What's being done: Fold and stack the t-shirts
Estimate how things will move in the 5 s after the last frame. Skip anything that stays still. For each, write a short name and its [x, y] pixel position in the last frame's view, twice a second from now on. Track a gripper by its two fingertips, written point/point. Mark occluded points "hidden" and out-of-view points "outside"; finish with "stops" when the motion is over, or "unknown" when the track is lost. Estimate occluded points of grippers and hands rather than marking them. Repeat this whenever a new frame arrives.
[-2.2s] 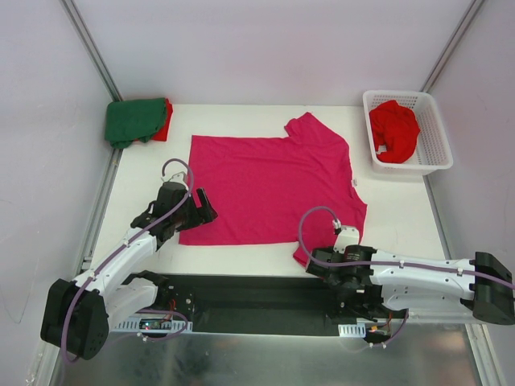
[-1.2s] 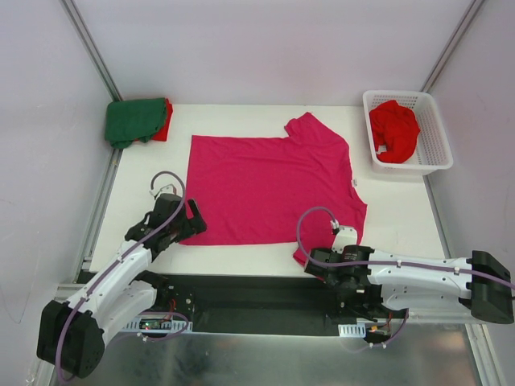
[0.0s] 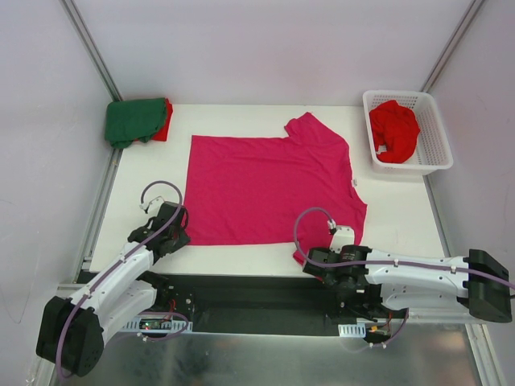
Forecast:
pink t-shirt: [276, 190] [276, 189] [276, 188] [276, 186] [276, 184] [276, 181] [276, 178] [276, 174] stops
robot's left gripper: [180, 242]/[185, 239] [182, 241]/[182, 241] [183, 226]/[183, 225] [176, 221]/[176, 221] [173, 222]/[174, 222] [173, 216]/[174, 216] [175, 202]/[175, 202] [178, 194]/[179, 194] [181, 188]/[181, 188] [183, 187]/[184, 187] [186, 182]/[186, 181]
robot's right gripper: [332, 275]/[332, 275] [331, 275]/[331, 275] [332, 260]/[332, 260] [346, 248]/[346, 248] [354, 234]/[354, 234] [355, 215]/[355, 215] [356, 192]/[356, 192] [358, 173]/[358, 173] [355, 169]/[355, 169] [353, 166]/[353, 166] [348, 162]/[348, 162]

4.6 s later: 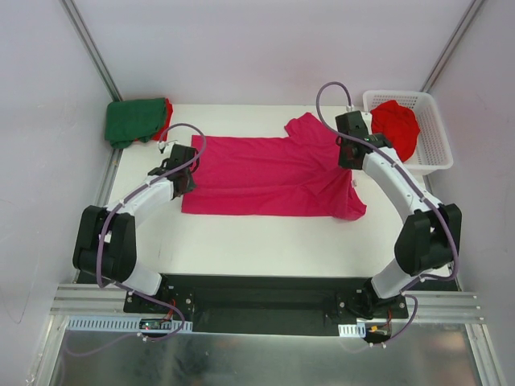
robot's left gripper: [184, 187]/[184, 187] [187, 179]/[187, 179] [170, 182]/[196, 175] [162, 181]/[189, 171] [162, 188]/[189, 178] [162, 190]/[189, 180] [161, 192]/[189, 182] [203, 184]/[232, 185] [272, 163]/[295, 177] [298, 169]/[317, 185] [308, 177]/[325, 194]
robot's right gripper: [352, 164]/[352, 164] [347, 163]/[347, 163] [346, 161]/[346, 161] [340, 158]/[340, 158] [337, 155]/[337, 155] [334, 153]/[334, 153] [326, 151]/[339, 151] [333, 156]/[356, 159] [351, 176]/[377, 184] [358, 190]/[385, 199] [359, 193]/[386, 202]

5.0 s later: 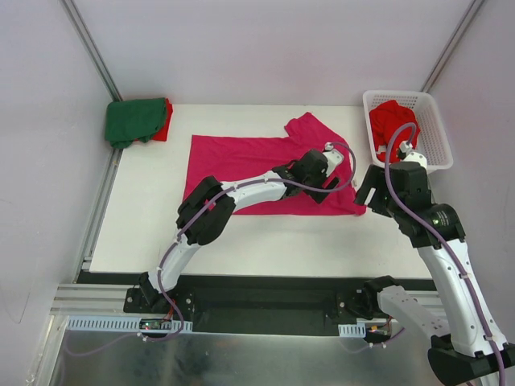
robot's left gripper: [308, 177]/[325, 193] [311, 180]/[323, 191] [314, 184]/[317, 187] [312, 182]/[319, 189] [314, 179]/[322, 186] [316, 180]/[320, 184] [315, 178]/[315, 179] [302, 167]/[302, 167] [299, 163]/[301, 165] [275, 152]/[296, 165] [266, 140]/[287, 150]
robot's right gripper: [359, 193]/[387, 202] [360, 196]/[388, 204] [360, 198]/[388, 207] [359, 199]/[388, 208] [358, 202]/[387, 210] [357, 203]/[385, 211] [357, 203]/[385, 211] [357, 203]/[385, 211] [357, 203]/[385, 211] [355, 208]/[383, 215] [351, 211]/[377, 218]

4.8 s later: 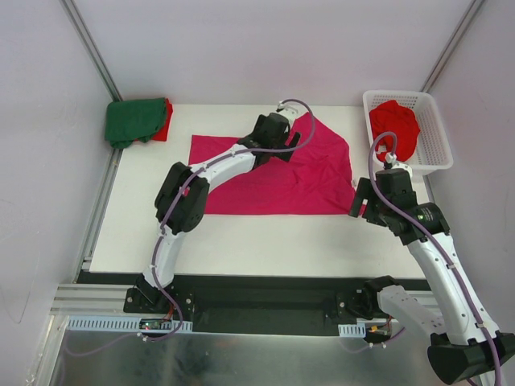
robot's left gripper: [264, 139]/[288, 150] [290, 165]/[291, 166] [288, 210]/[288, 210] [285, 201]/[286, 201] [277, 204]/[278, 204] [262, 207]/[263, 207] [246, 203]/[246, 204] [245, 204]/[245, 204] [236, 203]/[237, 203] [246, 200]/[247, 200] [232, 193]/[232, 193]
robot's right gripper: [354, 208]/[382, 216] [352, 218]/[352, 218] [341, 216]/[341, 216] [333, 208]/[333, 208] [330, 205]/[330, 205] [339, 205]/[339, 205] [349, 209]/[349, 209] [357, 212]/[357, 212] [370, 215]/[370, 215] [363, 198]/[364, 198] [317, 210]/[317, 210]

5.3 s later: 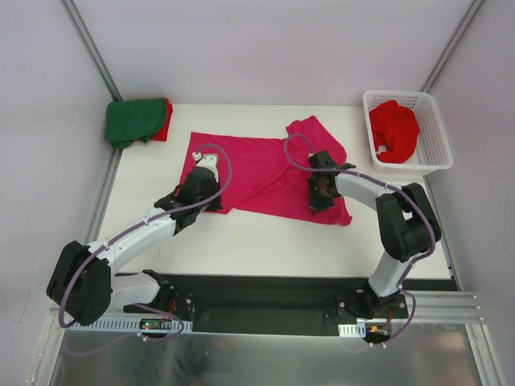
pink t-shirt: [269, 172] [270, 174] [271, 177] [272, 180] [272, 181] [272, 181] [272, 181] [269, 185] stops
robot's left gripper: [220, 197]/[220, 197] [215, 196]/[216, 196] [213, 196]/[214, 196] [214, 205]/[214, 205] [215, 201]/[216, 201] [210, 194]/[211, 194] [209, 193]/[209, 193] [205, 204]/[205, 204] [195, 219]/[195, 219] stops
robot's right gripper: [313, 212]/[313, 212] [315, 216]/[315, 216] [331, 230]/[331, 230] [332, 221]/[332, 221] [332, 221]/[332, 221] [333, 223]/[333, 223] [333, 224]/[333, 224] [331, 223]/[331, 223] [328, 224]/[328, 224] [304, 218]/[304, 218] [296, 223]/[296, 223]

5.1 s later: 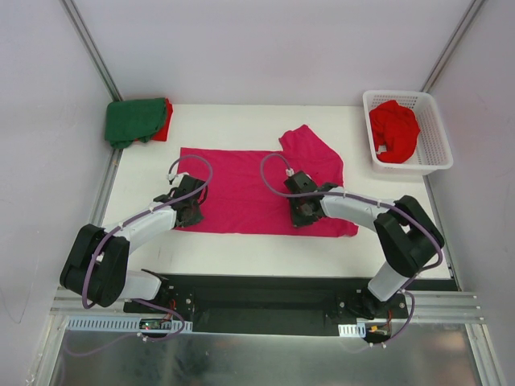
pink t-shirt: [266, 187] [266, 188] [269, 193] [272, 198] [272, 199] [272, 199] [270, 200] [268, 202] stops
robot's left gripper: [193, 220]/[194, 220] [192, 221]/[193, 221] [189, 211]/[190, 211] [195, 211]/[196, 211] [204, 221]/[204, 221] [199, 226]/[200, 226] [188, 237]/[189, 236] [187, 212]/[187, 211] [179, 174]/[181, 174] [170, 168]/[176, 165] [169, 162]/[181, 157]
robot's right gripper: [296, 225]/[296, 225] [296, 227]/[296, 227] [299, 233]/[299, 233] [312, 239]/[312, 239] [310, 232]/[310, 232] [311, 232]/[311, 232] [311, 232]/[311, 232] [305, 217]/[305, 217] [321, 159]/[331, 161] [320, 145]/[339, 147] [311, 141]/[326, 145]

